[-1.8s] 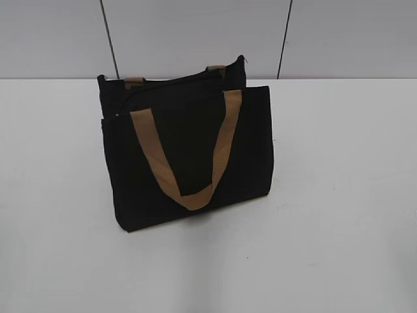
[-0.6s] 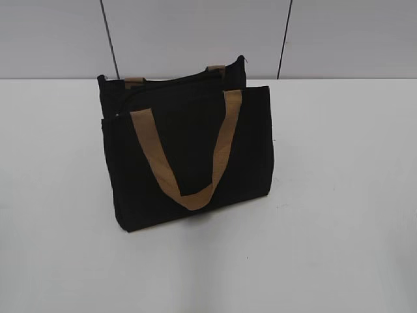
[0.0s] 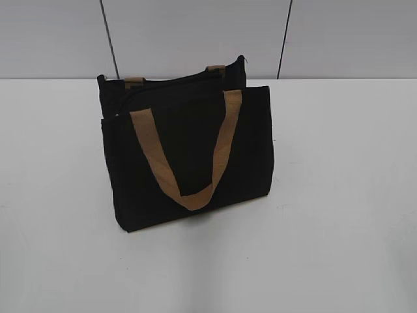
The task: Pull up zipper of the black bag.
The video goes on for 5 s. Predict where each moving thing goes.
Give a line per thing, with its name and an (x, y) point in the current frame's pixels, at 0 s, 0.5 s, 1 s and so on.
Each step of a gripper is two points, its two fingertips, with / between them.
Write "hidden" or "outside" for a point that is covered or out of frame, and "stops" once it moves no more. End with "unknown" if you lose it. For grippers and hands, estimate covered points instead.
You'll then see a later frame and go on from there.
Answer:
metal zipper pull with ring: hidden hidden hidden hidden hidden hidden hidden hidden (95, 86) (107, 89) (118, 92)
robot's left gripper: outside outside outside outside (58, 129)/(71, 154) (98, 136)/(108, 157) (112, 141)/(122, 159) (115, 144)/(116, 145) (86, 82)/(86, 84) (76, 63)/(77, 65) (87, 55)/(88, 56)
robot's right gripper: outside outside outside outside outside outside outside outside outside outside (161, 35)/(183, 18)

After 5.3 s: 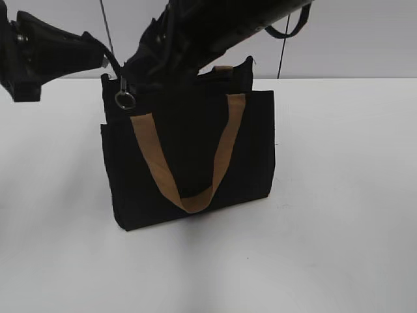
metal zipper pull with ring: (124, 94) (128, 71) (128, 71) (125, 71) (124, 71) (124, 71) (123, 74) (123, 76) (124, 81) (125, 87) (109, 107)
robot's left gripper: (98, 53)/(98, 54) (95, 32)/(96, 33) (95, 32)/(96, 33) (89, 31)/(90, 32) (89, 31)/(90, 32) (89, 31)/(90, 32) (89, 33)/(90, 34) (89, 36)/(91, 37) (90, 51)/(91, 52) (71, 108)/(72, 110) (47, 130)/(48, 132)
robot's right gripper: (129, 74)/(145, 50) (127, 84)/(140, 67) (131, 95)/(144, 80) (134, 93)/(141, 84) (134, 82)/(142, 73) (134, 83)/(141, 74) (133, 88)/(141, 78) (137, 84)/(137, 84) (137, 91)/(137, 91) (141, 91)/(141, 91) (165, 81)/(165, 81)

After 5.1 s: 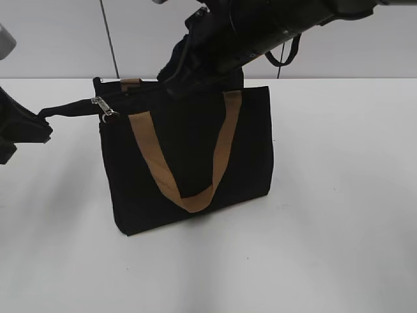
metal zipper pull with ring: (106, 110) (121, 88) (126, 72) (125, 72) (125, 72) (123, 74) (121, 77) (122, 77) stops
robot's left gripper: (47, 130)/(48, 132) (77, 43)/(79, 44) (86, 21)/(87, 22) (87, 21)/(88, 21) (88, 22)/(89, 22) (88, 23)/(89, 23) (86, 29)/(87, 30) stops
robot's right gripper: (165, 81)/(165, 81) (158, 72)/(163, 66) (137, 80)/(147, 61) (134, 87)/(145, 69) (126, 83)/(137, 65) (128, 91)/(134, 78) (129, 90)/(133, 82) (134, 87)/(134, 87) (141, 102)/(147, 90) (129, 81)/(139, 64) (131, 88)/(136, 79)

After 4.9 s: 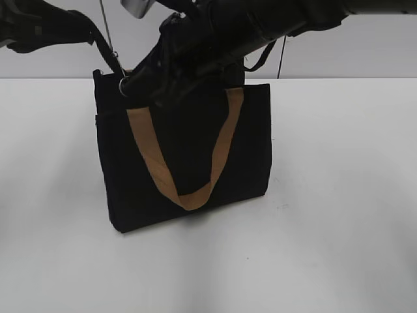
metal zipper pull with ring: (125, 78) (123, 79) (125, 87) (135, 93) (141, 91) (216, 67) (234, 71) (220, 85) stops
robot's left gripper: (84, 28)/(86, 29) (83, 33)/(84, 33) (77, 54)/(78, 55) (42, 109)/(43, 110) (25, 121)/(26, 123) (23, 122)/(24, 124) (26, 122)/(26, 123) (30, 103)/(47, 126) (12, 122)/(25, 151) outside outside
robot's right gripper: (130, 91)/(138, 77) (133, 85)/(133, 85) (138, 92)/(138, 92) (150, 97)/(150, 97) (164, 88)/(164, 88) (234, 59)/(234, 59) (255, 66)/(255, 66) (256, 49)/(268, 29) (300, 100)/(306, 78) (364, 84)/(391, 70) (398, 154)/outside

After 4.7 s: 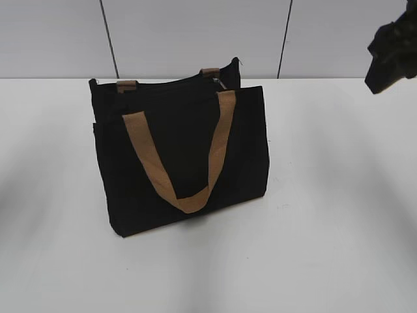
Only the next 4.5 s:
robot's right gripper: (373, 88)/(402, 75) outside outside outside outside stops

